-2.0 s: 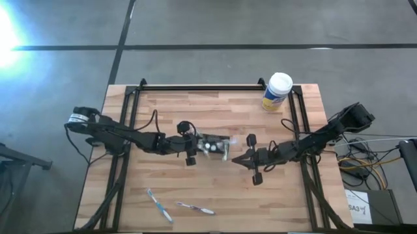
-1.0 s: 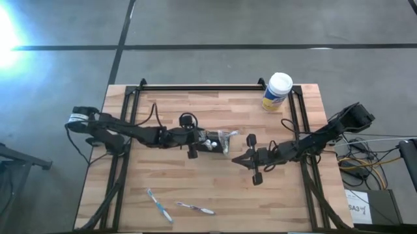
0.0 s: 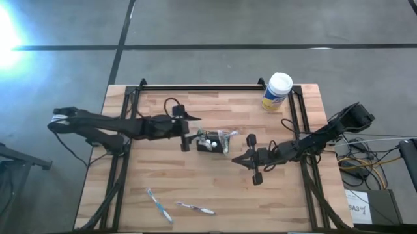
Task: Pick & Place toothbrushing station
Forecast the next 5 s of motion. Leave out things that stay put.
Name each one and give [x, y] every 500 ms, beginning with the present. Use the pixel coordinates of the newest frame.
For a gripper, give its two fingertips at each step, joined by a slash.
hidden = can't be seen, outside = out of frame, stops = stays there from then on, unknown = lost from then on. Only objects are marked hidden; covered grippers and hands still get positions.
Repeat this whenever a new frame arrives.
robot's left gripper: [201, 117]/[204, 131] [180, 117]/[180, 132] [158, 123]/[158, 123] [149, 121]/[149, 121] [160, 135]/[160, 135] [164, 145]/[164, 145] stops
robot's right gripper: [232, 160]/[232, 160] [231, 160]/[231, 160] [240, 137]/[240, 137] [260, 135]/[260, 135] [267, 135]/[267, 135] [266, 135]/[266, 135] [263, 134]/[263, 134] [263, 133]/[263, 133] [253, 135]/[253, 135] [226, 139]/[226, 139] [203, 155]/[203, 155]

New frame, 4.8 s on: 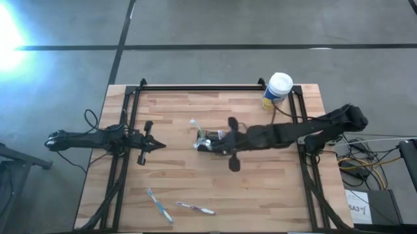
purple and white toothbrush: [196, 208] [196, 208] [196, 208] [196, 208] [196, 208] [196, 208] [196, 208] [196, 208] [198, 204] [195, 202] [186, 203]
robot's right gripper: [212, 145]/[212, 145] [195, 174]/[195, 174] [187, 191]/[187, 191] [183, 201]/[184, 194] [191, 208]/[193, 197] [196, 213]/[198, 203] [199, 215]/[202, 204] [199, 214]/[202, 204] [202, 208]/[203, 203] [204, 205]/[205, 203] [195, 207]/[195, 205]

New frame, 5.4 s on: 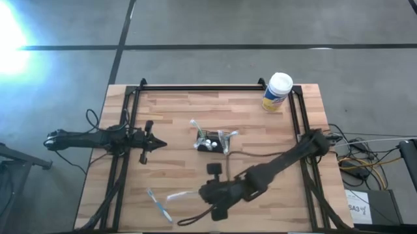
purple and white toothbrush: [188, 194] [211, 165] [238, 143] [260, 131] [278, 129] [280, 135] [270, 138] [263, 137] [259, 136] stops
robot's left gripper: [167, 145]/[167, 145] [166, 143]/[166, 144] [165, 140]/[165, 141] [165, 140]/[165, 140] [166, 134]/[166, 135] stops
robot's right gripper: [200, 193]/[200, 192] [223, 164]/[223, 164] [251, 142]/[251, 142] [274, 129]/[274, 129] [288, 128]/[288, 128] [287, 134]/[287, 134] [275, 139]/[275, 139] [269, 138]/[269, 138] [265, 137]/[265, 137] stops

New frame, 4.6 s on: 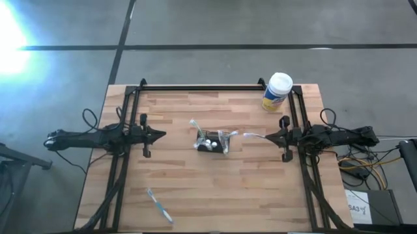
purple and white toothbrush: [258, 136] [259, 135] [263, 133] [265, 133] [262, 135] [246, 136] [229, 135] [222, 133] [220, 131] [218, 130] [206, 129]
robot's left gripper: [166, 133]/[166, 134] [166, 132]/[166, 133] [165, 133]/[165, 133] [184, 125]/[184, 129] [205, 125]/[205, 134] [220, 127]/[219, 137] [219, 127]/[218, 137] [219, 125]/[218, 135] [219, 123]/[219, 131] [219, 124]/[219, 126] [203, 123]/[203, 124]
robot's right gripper: [265, 137]/[265, 137] [266, 137]/[266, 137] [270, 133]/[270, 133] [276, 133]/[276, 133] [272, 134]/[272, 134] [251, 135]/[251, 135] [241, 134]/[241, 133] [233, 130]/[233, 130] [233, 130]/[233, 129] [232, 129]/[232, 129] [242, 128]/[242, 128]

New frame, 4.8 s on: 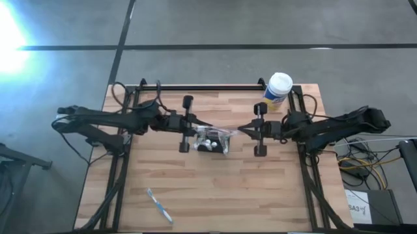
purple and white toothbrush: [215, 129] [189, 127] [168, 126] [165, 128] [162, 130] [161, 130] [161, 131] [160, 131] [159, 131] [157, 132] [178, 133]
robot's left gripper: [211, 123]/[210, 124] [182, 119]/[182, 121] [161, 122]/[161, 123] [161, 125]/[161, 126] [159, 127]/[159, 128] [159, 128]/[159, 129] [159, 129]/[159, 130] [159, 129]/[159, 130] [159, 129]/[159, 130] [156, 131]/[156, 132] [167, 129]/[167, 130]
robot's right gripper: [238, 128]/[238, 127] [254, 129]/[254, 129] [264, 131]/[264, 131] [263, 136]/[263, 136] [264, 135]/[264, 135] [261, 133]/[261, 133] [261, 131]/[261, 130] [263, 134]/[263, 134] [267, 133]/[266, 130] stops

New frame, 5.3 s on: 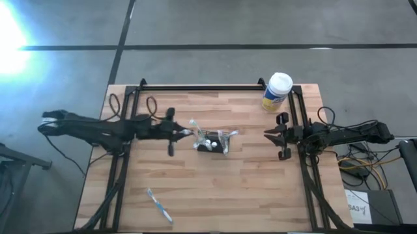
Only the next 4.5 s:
purple and white toothbrush: [194, 135] [202, 133] [201, 133] [205, 135] stops
robot's left gripper: [190, 130]/[190, 131] [199, 123]/[200, 124] [198, 123]/[199, 124] [205, 126]/[205, 127] [206, 127]/[206, 128] [206, 127]/[206, 129] [208, 126]/[208, 131] [207, 125]/[208, 131] [207, 126]/[207, 132] [204, 123]/[205, 129]
robot's right gripper: [264, 135]/[264, 132] [263, 135]/[263, 133] [263, 135]/[263, 133] [263, 135]/[263, 133] [263, 135]/[263, 133] [263, 135]/[263, 132] [264, 128]/[264, 126] stops

